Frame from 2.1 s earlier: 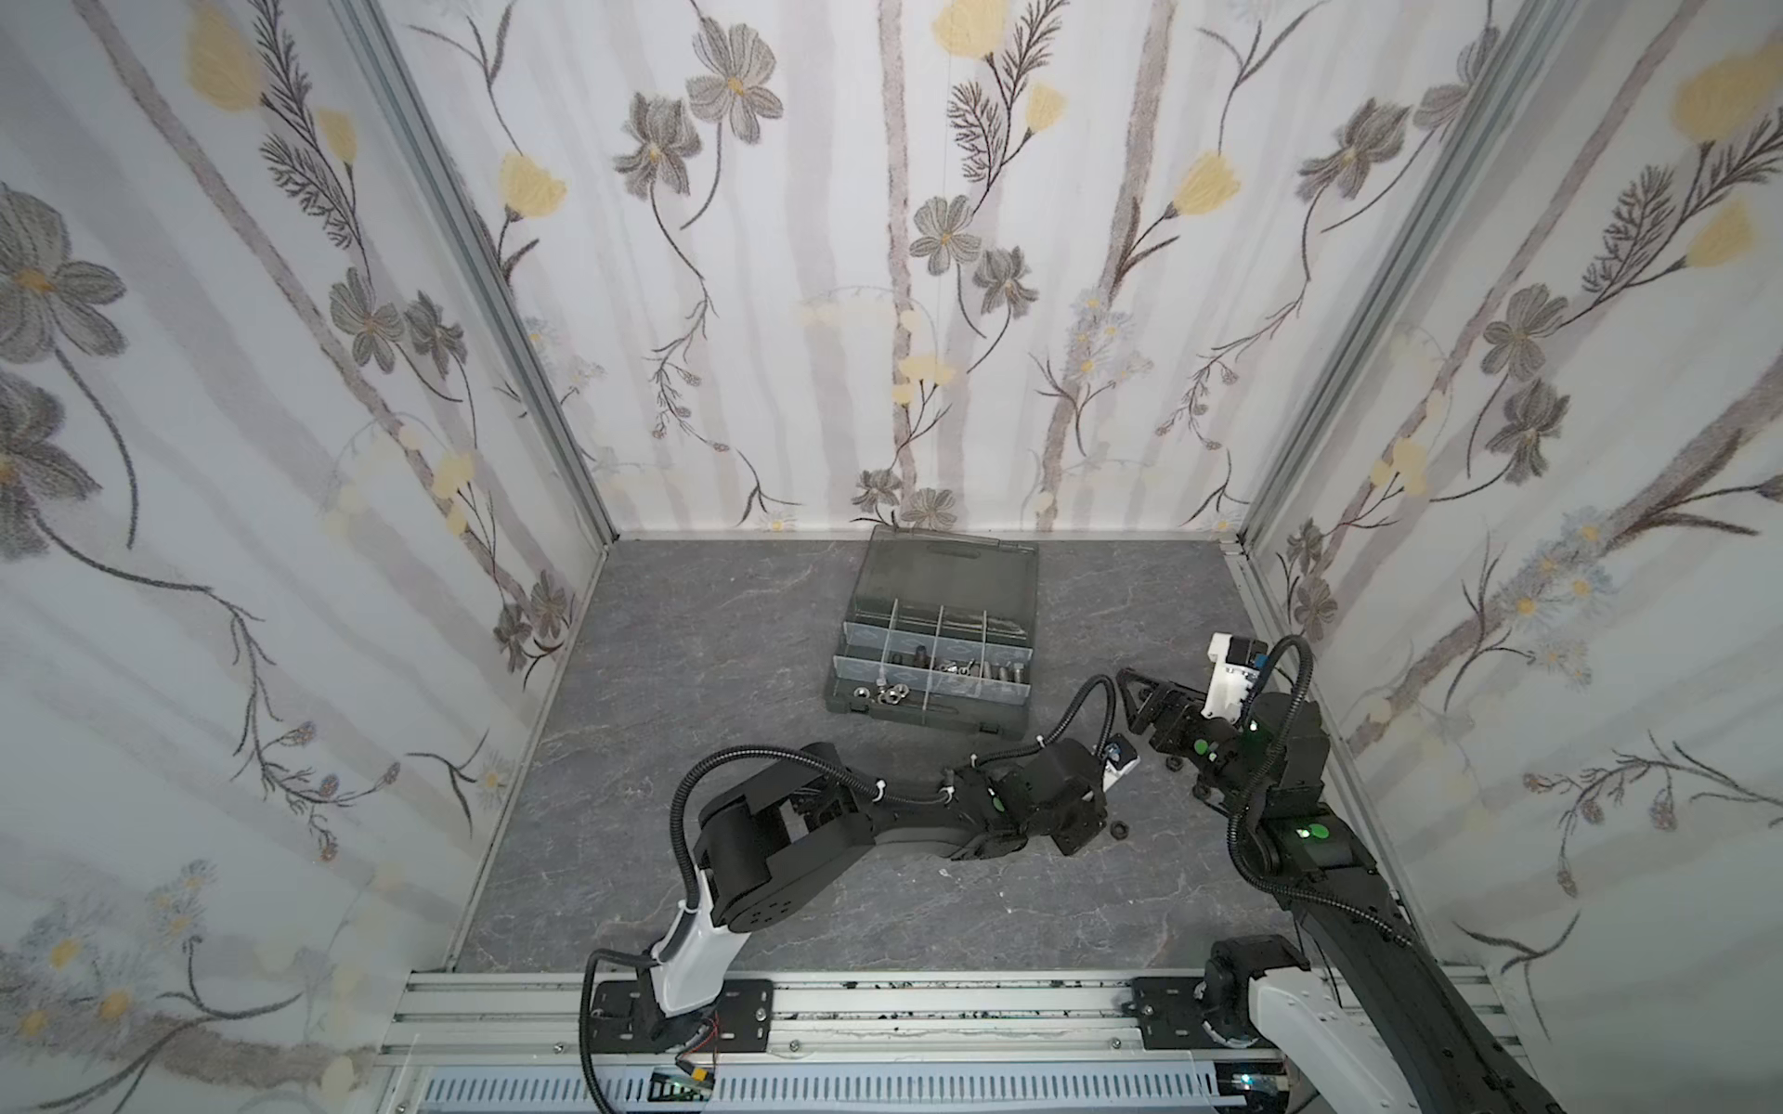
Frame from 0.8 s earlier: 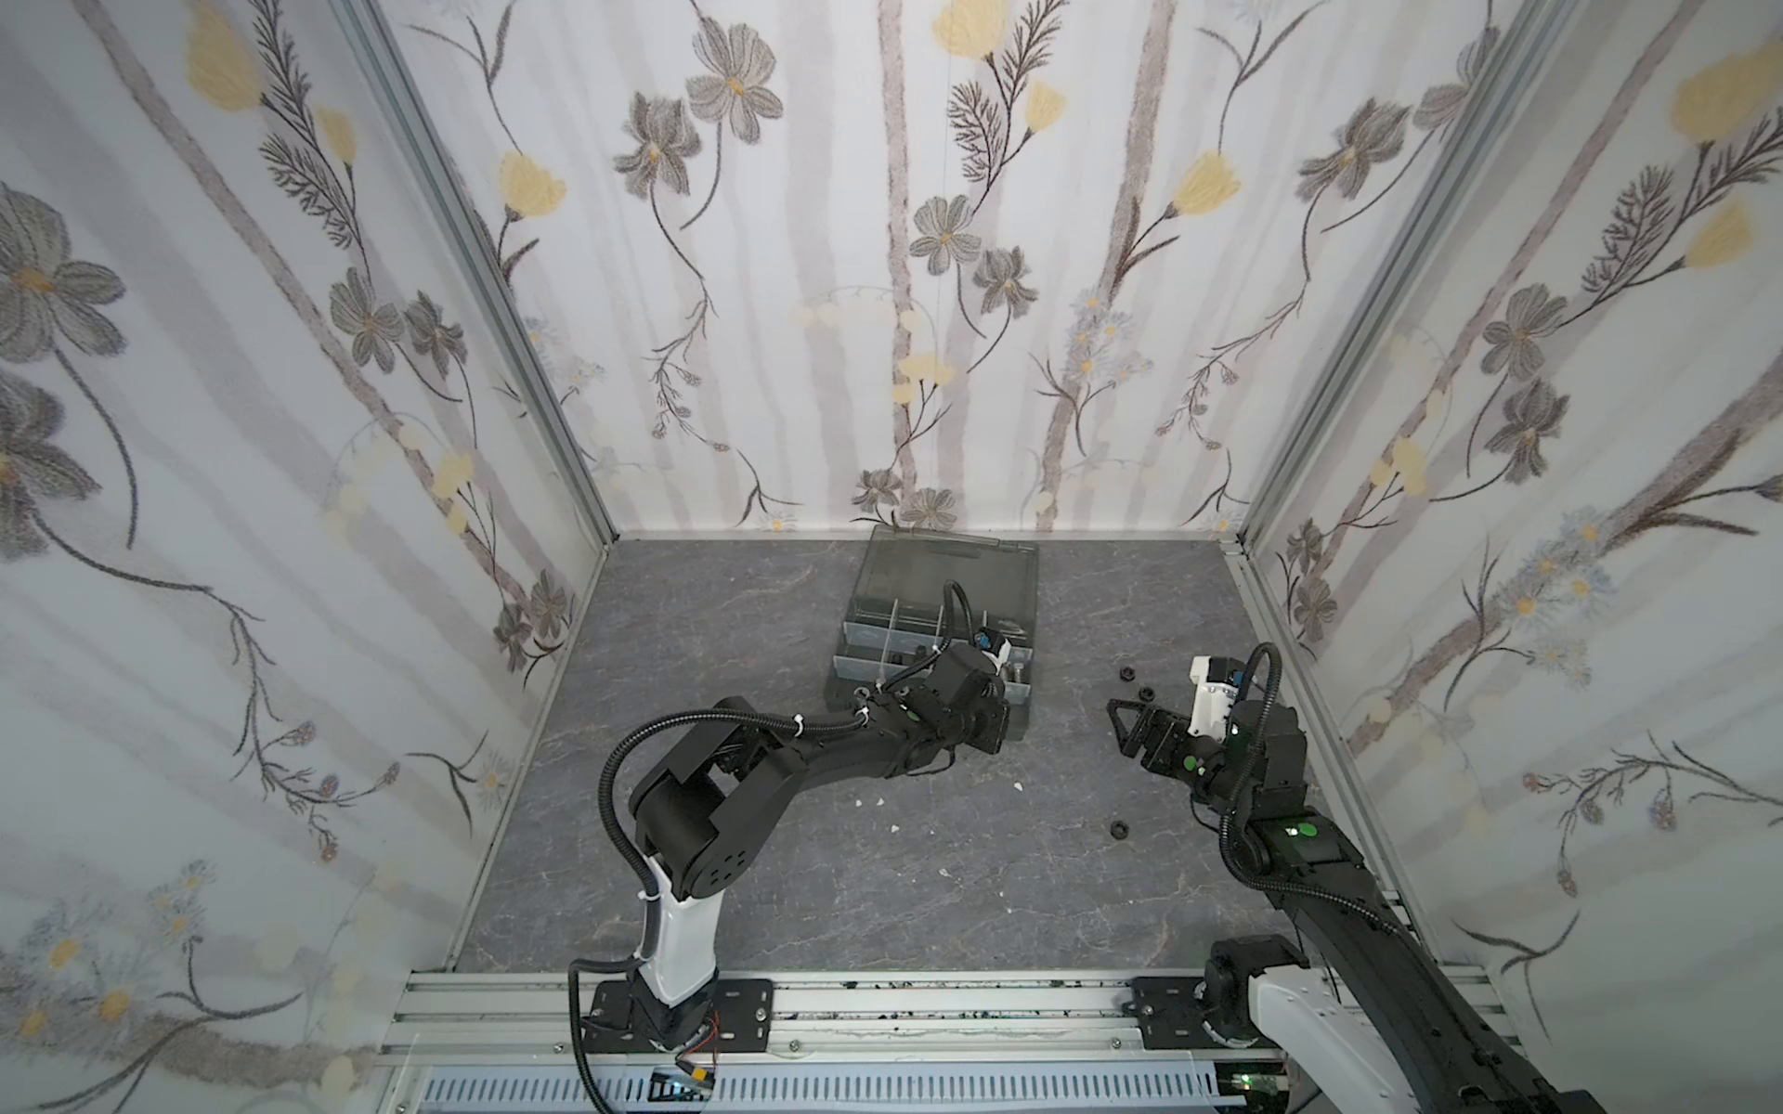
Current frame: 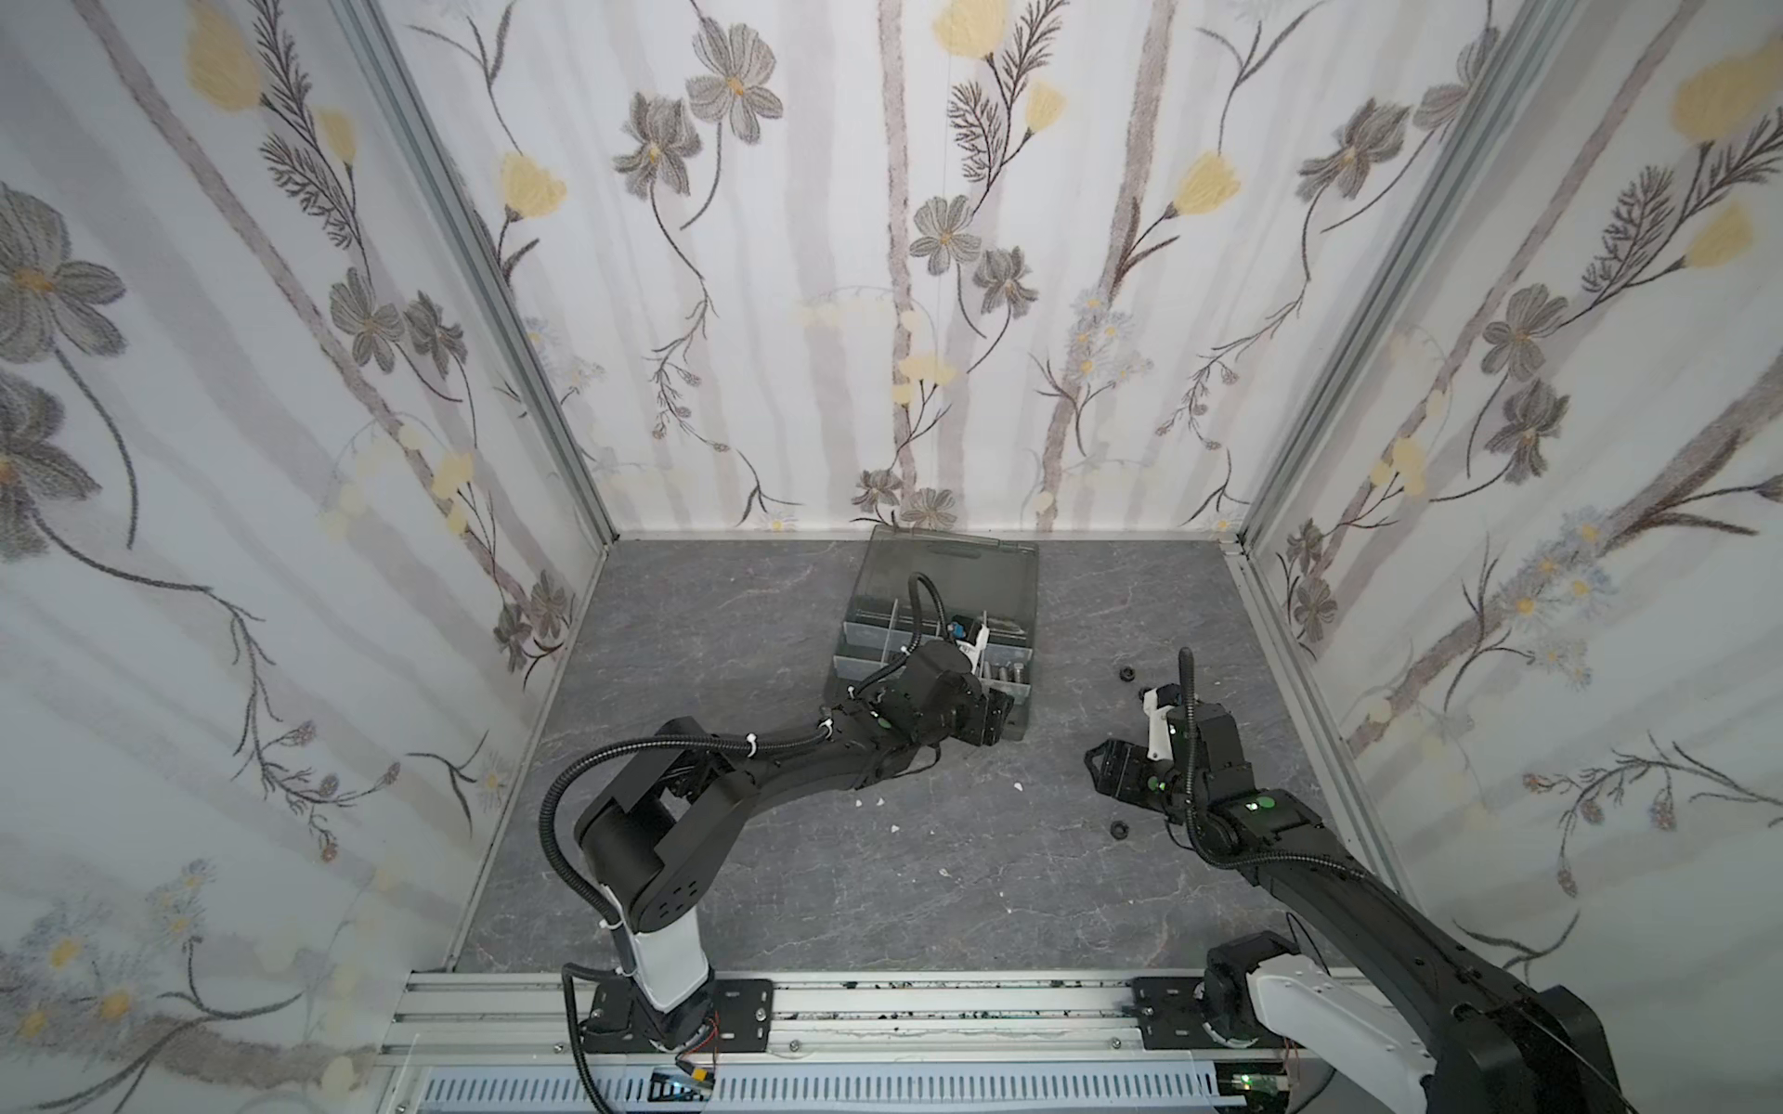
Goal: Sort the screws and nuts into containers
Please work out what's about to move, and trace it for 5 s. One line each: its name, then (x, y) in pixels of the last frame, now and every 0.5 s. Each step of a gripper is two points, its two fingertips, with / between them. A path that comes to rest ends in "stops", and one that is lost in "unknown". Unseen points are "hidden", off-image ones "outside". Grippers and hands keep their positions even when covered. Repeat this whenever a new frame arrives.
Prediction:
black nut: (1120, 830) hidden hidden hidden hidden hidden hidden hidden hidden hidden (989, 707)
left gripper: (1008, 699)/(995, 735) (995, 721)/(978, 769) (981, 732)/(964, 783) (976, 732)/(959, 785) (972, 731)/(956, 784) (958, 732)/(941, 788) (931, 745)/(916, 803) (904, 766)/(889, 824) (921, 770)/(907, 827) (945, 771)/(931, 827) (1001, 769)/(983, 823)
right gripper: (1087, 752)/(1098, 788) (1095, 797)/(1092, 830) (1097, 810)/(1094, 835) (1095, 820)/(1092, 840) (1087, 817)/(1084, 833) (1064, 778)/(1061, 795) (1028, 729)/(1026, 749) (991, 698)/(991, 725) (1005, 686)/(1007, 716) (1027, 678)/(1032, 710) (1077, 668)/(1085, 704)

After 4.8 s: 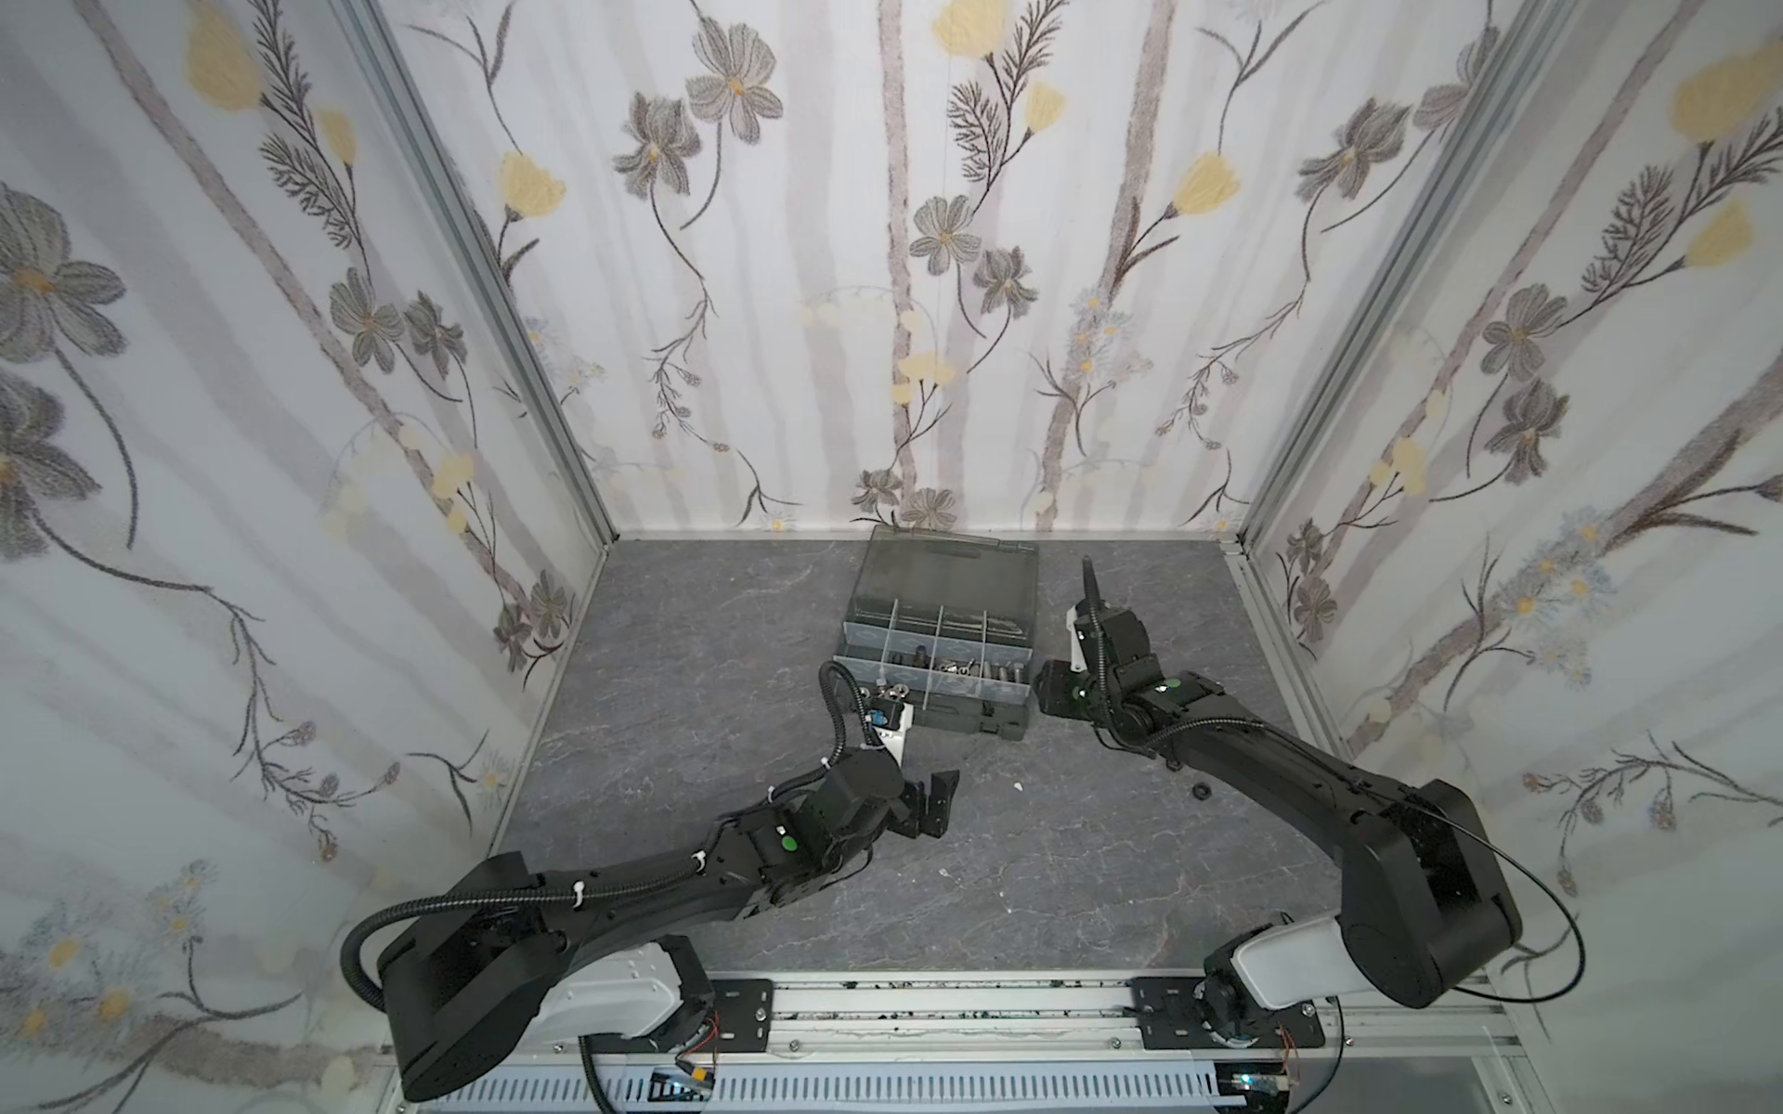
left gripper: (958, 771)/(944, 827) (1050, 765)/(1028, 817) (1121, 757)/(1090, 802) (1159, 745)/(1124, 790) (1167, 741)/(1142, 783) (1167, 742)/(1148, 774) (1167, 743)/(1154, 766) (1156, 744)/(1145, 763) (1128, 727)/(1117, 749) (1064, 713)/(1056, 738) (1048, 710)/(1039, 735)
right gripper: (1039, 674)/(1045, 707) (1121, 662)/(1132, 699) (1163, 661)/(1177, 700) (1186, 644)/(1196, 690) (1190, 618)/(1204, 671) (1186, 618)/(1200, 671) (1183, 618)/(1197, 671) (1187, 618)/(1198, 671) (1184, 624)/(1195, 674) (1170, 652)/(1181, 699) (1166, 661)/(1177, 706)

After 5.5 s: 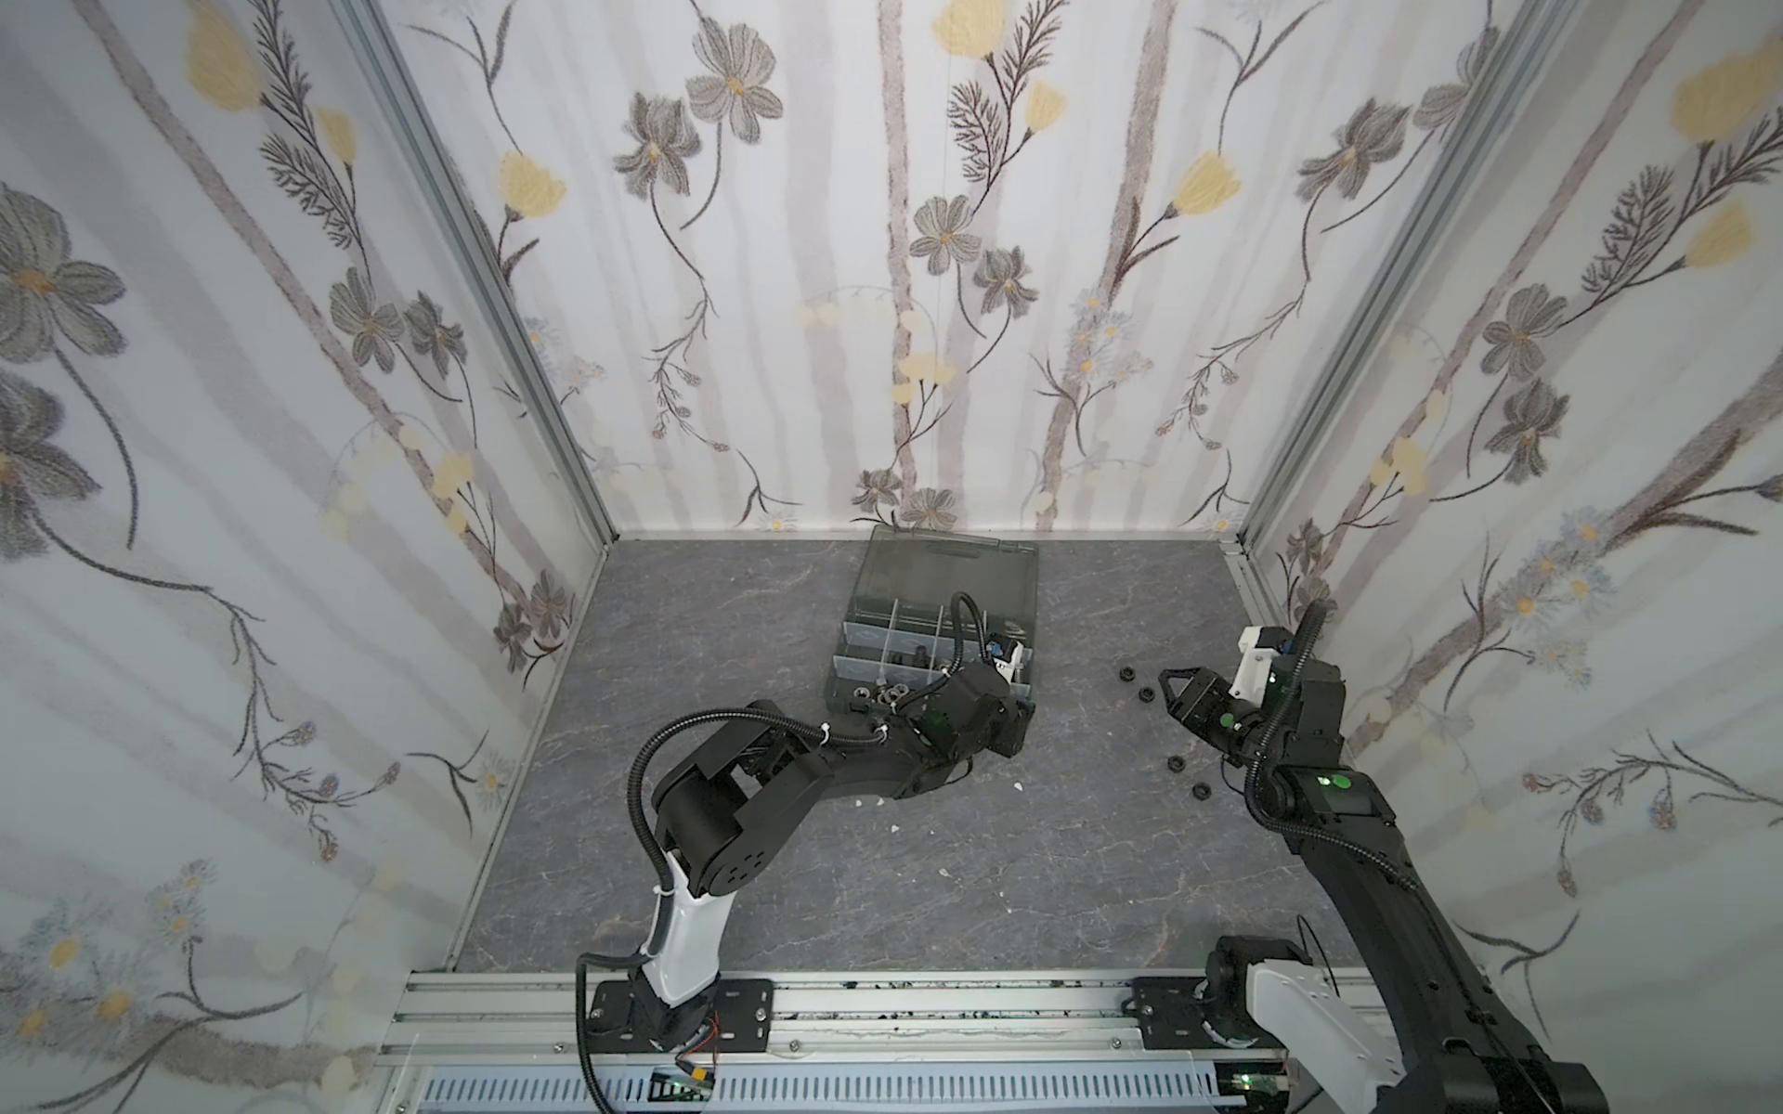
left gripper: (1031, 707)/(1022, 732) (1019, 716)/(1009, 756) (1013, 723)/(1005, 765) (1014, 724)/(1006, 766) (1014, 724)/(1006, 766) (1014, 724)/(1006, 766) (1014, 724)/(1006, 766) (1013, 721)/(1004, 763) (1012, 719)/(1003, 761) (986, 719)/(976, 765) (953, 721)/(941, 775)
right gripper: (1162, 671)/(1173, 713) (1173, 704)/(1174, 736) (1174, 730)/(1170, 756) (1168, 741)/(1162, 763) (1159, 741)/(1153, 758) (1150, 739)/(1144, 753) (1147, 741)/(1141, 755) (1141, 745)/(1135, 759) (1135, 748)/(1129, 762) (1086, 713)/(1085, 728) (1016, 694)/(1018, 708)

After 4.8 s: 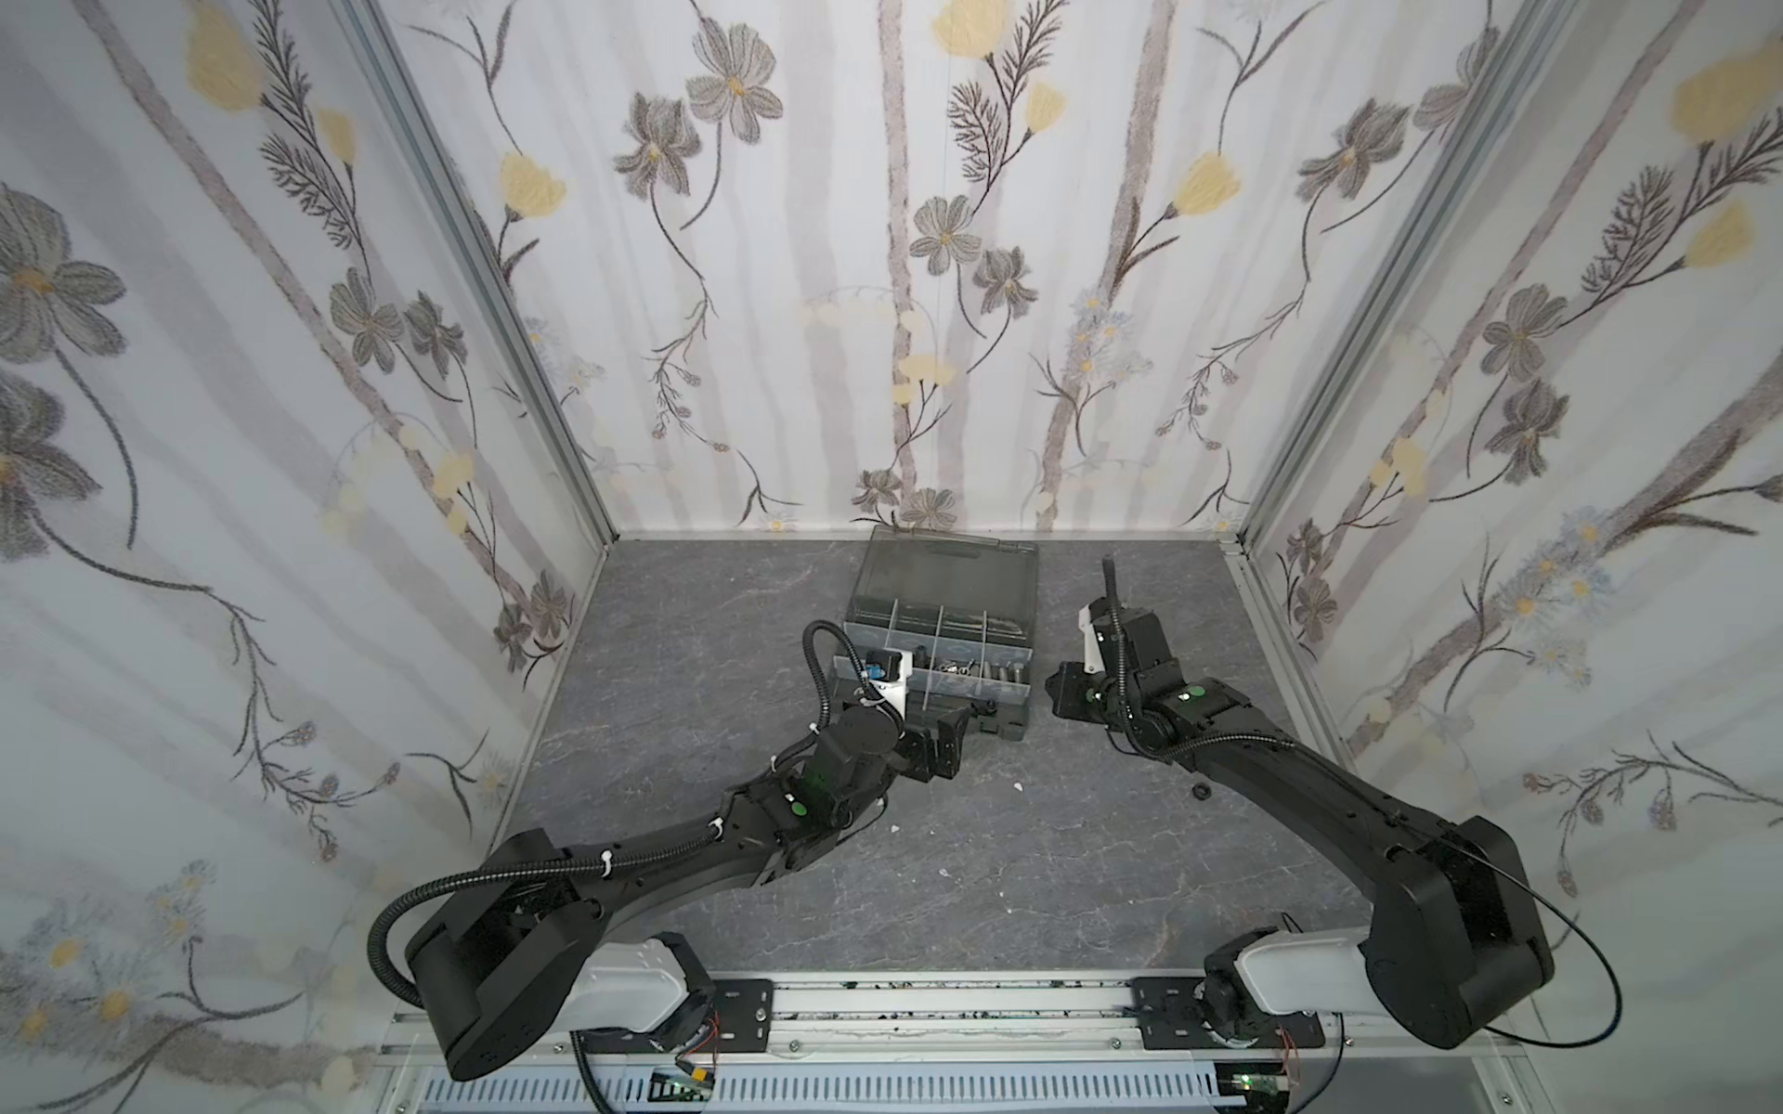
left gripper: (967, 719)/(956, 769) (935, 725)/(924, 784) (927, 732)/(916, 790) (942, 725)/(931, 780) (966, 715)/(955, 765) (981, 713)/(972, 764) (984, 717)/(971, 768) (984, 719)/(969, 771) (983, 720)/(969, 772) (979, 725)/(965, 775) (960, 732)/(946, 785)
right gripper: (1050, 685)/(1053, 702) (974, 704)/(977, 716) (972, 695)/(980, 716) (1013, 668)/(1021, 698) (1082, 663)/(1086, 688) (1122, 664)/(1117, 686) (1118, 658)/(1114, 679) (1114, 660)/(1111, 676) (1112, 660)/(1109, 674) (1112, 662)/(1109, 676) (1088, 667)/(1087, 683)

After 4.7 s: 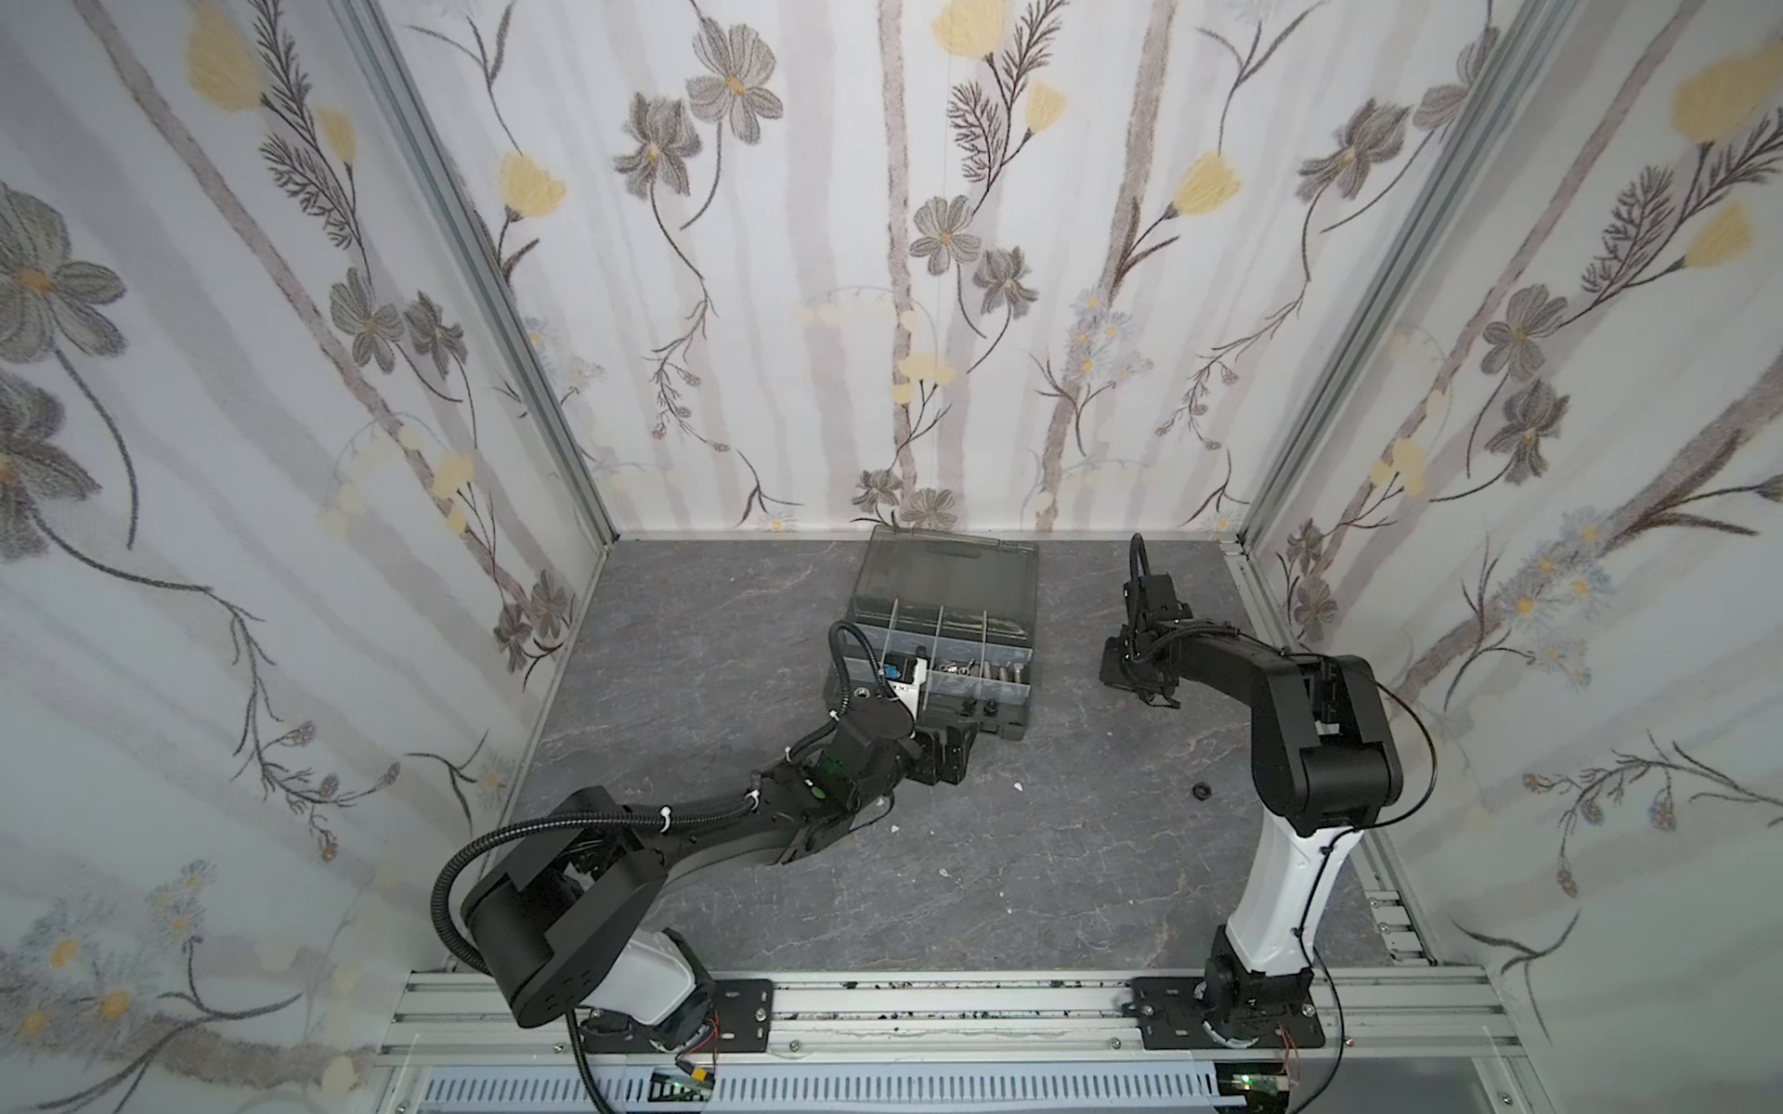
left gripper: (975, 727)/(961, 777) (950, 735)/(936, 791) (937, 744)/(923, 799) (931, 749)/(917, 807) (944, 736)/(930, 792) (990, 715)/(983, 761) (1057, 691)/(1043, 736) (1097, 683)/(1076, 727) (1134, 693)/(1109, 730) (1151, 696)/(1120, 735) (1162, 705)/(1134, 738)
right gripper: (1106, 666)/(1103, 680) (1075, 668)/(1075, 685) (1029, 673)/(1031, 689) (991, 694)/(992, 713) (997, 665)/(1005, 695) (1071, 640)/(1084, 682) (1153, 648)/(1159, 694) (1204, 660)/(1196, 706) stops

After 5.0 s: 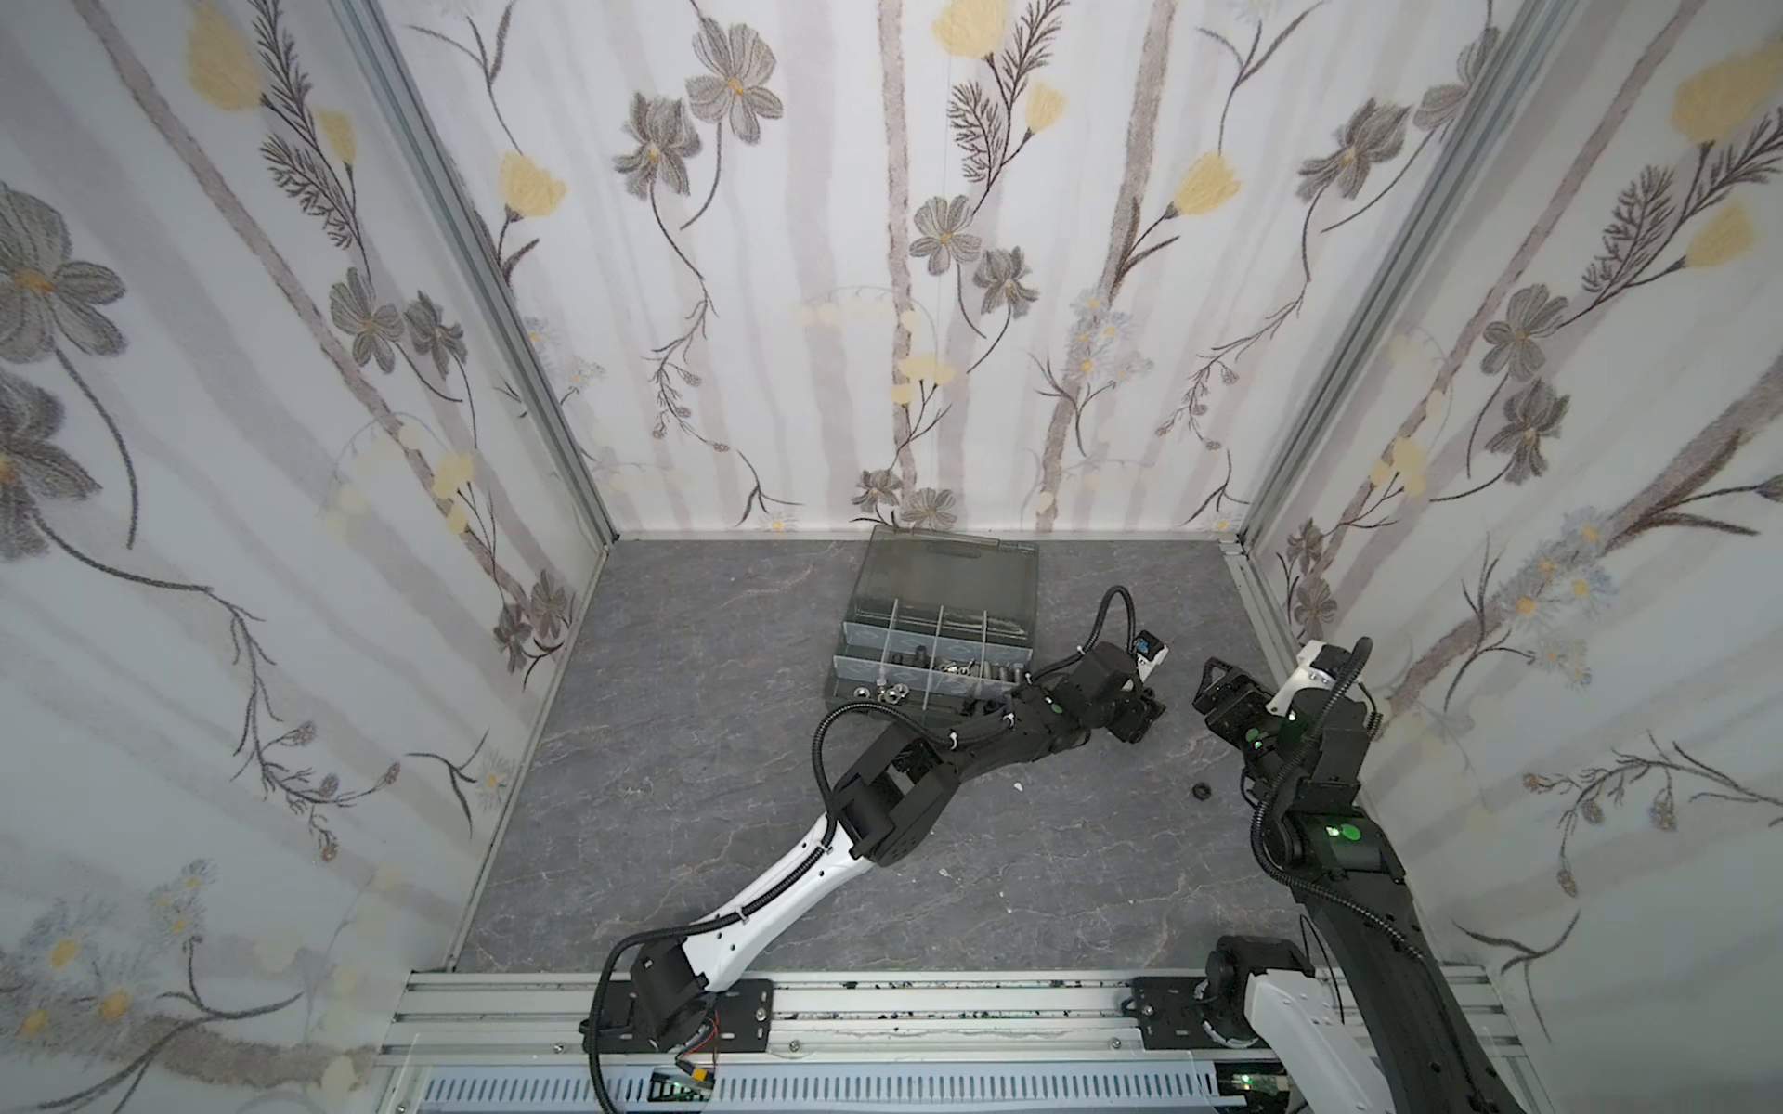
left gripper: (1162, 705)/(1134, 738) (1157, 707)/(1135, 736) (1153, 710)/(1136, 734) (1148, 713)/(1137, 732) (1137, 702)/(1125, 724) (1067, 705)/(1058, 728) (1015, 706)/(1008, 729) (999, 701)/(990, 731) (994, 702)/(979, 747) (986, 716)/(970, 769) (985, 715)/(971, 768)
right gripper: (1209, 660)/(1195, 705) (1210, 658)/(1197, 706) (1211, 656)/(1199, 706) (1212, 654)/(1201, 707) (1206, 660)/(1198, 710) (1180, 667)/(1179, 714) (1161, 672)/(1165, 717) (1159, 681)/(1162, 721) (1174, 702)/(1168, 733) (1195, 729)/(1181, 756) (1192, 753)/(1178, 777)

